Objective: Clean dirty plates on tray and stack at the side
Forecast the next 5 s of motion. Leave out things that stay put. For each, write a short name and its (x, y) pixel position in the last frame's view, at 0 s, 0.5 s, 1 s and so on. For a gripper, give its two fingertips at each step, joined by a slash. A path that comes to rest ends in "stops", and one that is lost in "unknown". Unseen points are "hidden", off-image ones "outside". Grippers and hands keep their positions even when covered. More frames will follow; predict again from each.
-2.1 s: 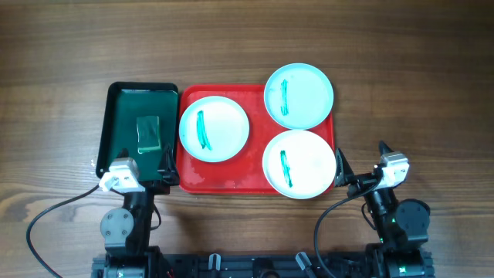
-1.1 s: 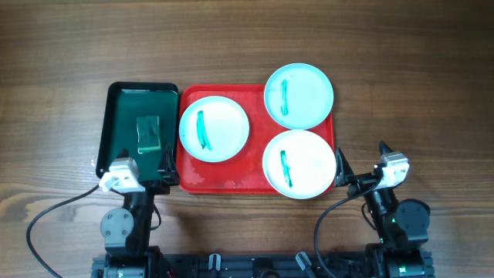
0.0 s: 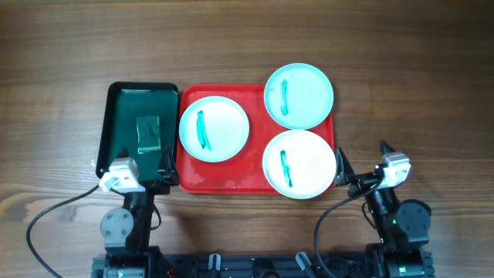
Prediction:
green sponge: (148, 134) (148, 134) (148, 134) (148, 134) (148, 134) (148, 134) (148, 134) (147, 136) (144, 135) (145, 120) (167, 121)
robot's left gripper: (126, 149)/(164, 144) (125, 149)/(164, 145) (108, 141)/(150, 131) (117, 139)/(159, 126) (122, 139)/(155, 122) (141, 134)/(150, 132) (144, 131)/(153, 130) (149, 134)/(152, 133) (138, 117)/(138, 117) (143, 111)/(143, 111) (162, 103)/(163, 103)
robot's right gripper: (340, 147)/(380, 140) (342, 144)/(384, 136) (343, 135)/(385, 126) (325, 104)/(362, 93) (306, 99)/(328, 93) (296, 103)/(315, 99) (297, 104)/(317, 100) (297, 105)/(317, 101) (283, 110)/(293, 108) (255, 122)/(264, 122) (244, 126)/(252, 126)

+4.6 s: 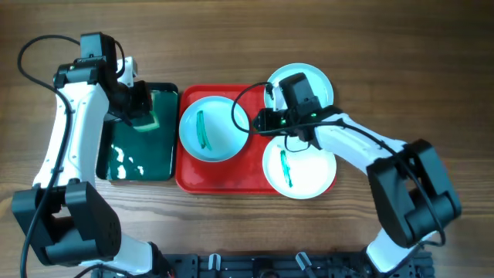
green sponge: (145, 117) (172, 122) (199, 127) (213, 132) (217, 138) (224, 124) (235, 118) (242, 125) (245, 132) (215, 126) (193, 113)
light blue plate: (214, 129) (219, 130) (224, 130) (227, 129) (228, 126) (231, 122) (232, 121) (232, 124) (230, 129) (228, 127) (223, 127)
robot's left gripper: (145, 110)/(145, 110) (168, 99)/(168, 99) (208, 111)/(208, 111) (211, 119)/(211, 119) (240, 138)/(240, 138) (207, 115)/(207, 115) (247, 119)/(247, 119) (216, 118)/(216, 118) (243, 133)/(243, 133) (218, 116)/(218, 116) (190, 98)/(190, 98)
robot's right gripper: (253, 123)/(261, 123) (242, 123)/(248, 124) (251, 129)/(251, 129) (261, 126)/(262, 126) (264, 124)/(264, 124) (262, 124)/(262, 124) (265, 123)/(265, 123) (263, 123)/(264, 123) (262, 124)/(263, 124) (261, 124)/(261, 124) (254, 126)/(259, 126)

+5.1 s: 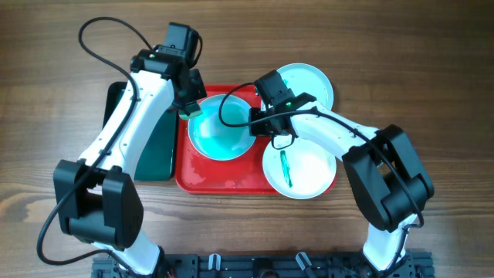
green sponge: (190, 110) (172, 113) (172, 113) (172, 113) (177, 110) (186, 107) (190, 105) (195, 106) (200, 107) (201, 107) (204, 109)
light blue plate: (222, 127) (245, 114) (252, 106) (244, 107) (285, 109) (362, 104) (387, 114) (383, 121) stops
white plate: (299, 164) (299, 164) (299, 164) (299, 164) (299, 164) (299, 164) (299, 164) (299, 164) (298, 163) (296, 162) (279, 154)
robot's left gripper: (186, 98)/(186, 98) (167, 101)/(167, 101) (168, 101)/(168, 101) (168, 101)/(168, 101) (168, 101)/(168, 101) (185, 93)/(185, 93) (185, 92)/(185, 92) (188, 92)/(188, 92) (199, 94)/(199, 94) stops
robot's right gripper: (255, 127)/(256, 127) (279, 106)/(279, 106) (272, 103)/(272, 103) (275, 101)/(276, 101) (287, 104)/(288, 104) (411, 102)/(411, 103) (416, 137)/(416, 138) (392, 125)/(405, 137) (330, 150)/(344, 153) (330, 160)/(333, 160) (304, 160)/(304, 160)

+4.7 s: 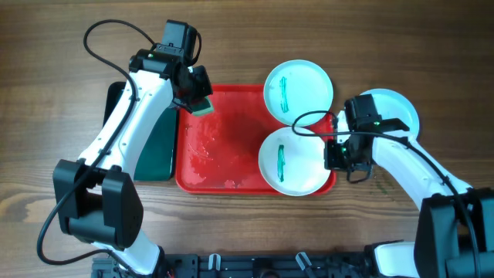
green sponge: (201, 107) (206, 111) (210, 115) (212, 128) (226, 140) (233, 144) (235, 148) (236, 141) (226, 135) (247, 142) (231, 135)
white plate: (295, 161) (268, 150) (241, 138) (231, 134) (230, 136) (228, 137) (231, 135) (235, 129) (231, 133) (231, 134) (227, 135)
robot's left gripper: (199, 94)/(199, 94) (199, 94)/(199, 94) (200, 96)/(200, 96) (213, 123)/(213, 123) (239, 134)/(239, 134) (214, 132)/(214, 132) (220, 149)/(220, 149) (246, 119)/(246, 119) (217, 123)/(217, 123) (257, 141)/(257, 141) (226, 122)/(226, 122)
robot's right gripper: (329, 164)/(330, 164) (283, 147)/(283, 147) (266, 135)/(266, 135) (265, 135)/(265, 135) (265, 135)/(265, 135) (261, 136)/(261, 136) (262, 137)/(262, 137) (268, 132)/(269, 132) (264, 135)/(264, 135) stops

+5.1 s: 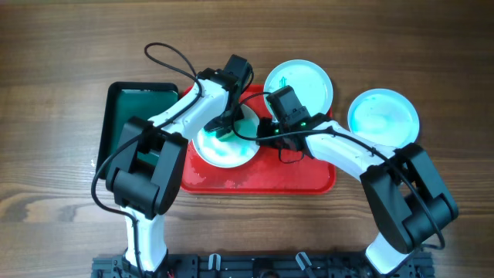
green sponge: (225, 132) (218, 127) (211, 122) (205, 117) (206, 117) (206, 117) (206, 117) (206, 117) (206, 117) (206, 117) (209, 112)
white plate: (226, 136) (229, 138) (233, 140) (241, 138) (266, 123) (283, 111) (295, 108) (316, 107) (360, 114) (384, 120) (384, 120)
robot's left gripper: (218, 123)/(218, 123) (211, 123)/(211, 123) (201, 109)/(201, 109) (202, 107)/(202, 107) (202, 105)/(202, 105) (203, 105)/(203, 105) (203, 105)/(203, 105) (203, 105)/(203, 105) (203, 105)/(203, 105) (203, 104)/(203, 104) (204, 97)/(204, 97)
robot's right gripper: (261, 136)/(261, 136) (259, 136)/(261, 136) (258, 132)/(259, 132) (280, 134)/(280, 134) (312, 119)/(312, 119) (310, 112)/(311, 112) (305, 117)/(305, 117) (359, 114)/(359, 114) (426, 125)/(426, 125) (403, 128)/(413, 138) (326, 100)/(341, 104)

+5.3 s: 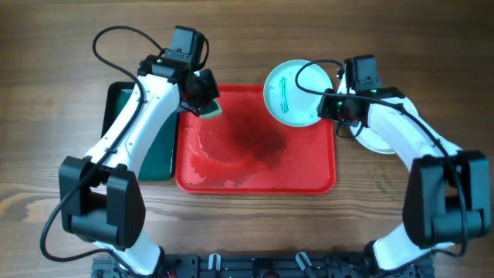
green sponge: (210, 109) (214, 109) (214, 109) (214, 109) (214, 109) (214, 109) (215, 110) (222, 116) (228, 128) (232, 130) (237, 130)
pale mint plate: (298, 93) (283, 117) (279, 133) (275, 131) (271, 129) (261, 124) (253, 121) (250, 122) (249, 125) stops
robot's left gripper: (207, 97)/(207, 97) (211, 97)/(211, 97) (211, 97)/(211, 97) (211, 96)/(211, 96) (211, 96)/(211, 96) (211, 96)/(211, 96) (211, 97)/(211, 97) (224, 105)/(224, 105) (231, 117)/(231, 117) (244, 123)/(244, 123) (236, 123)/(236, 123)
robot's right gripper: (320, 108)/(330, 112) (315, 124)/(316, 124) (305, 118)/(320, 117) (303, 107)/(313, 104) (301, 120)/(301, 120) (297, 134)/(297, 134) (283, 127)/(286, 128) (283, 129)/(283, 129) (282, 133)/(282, 133) stops

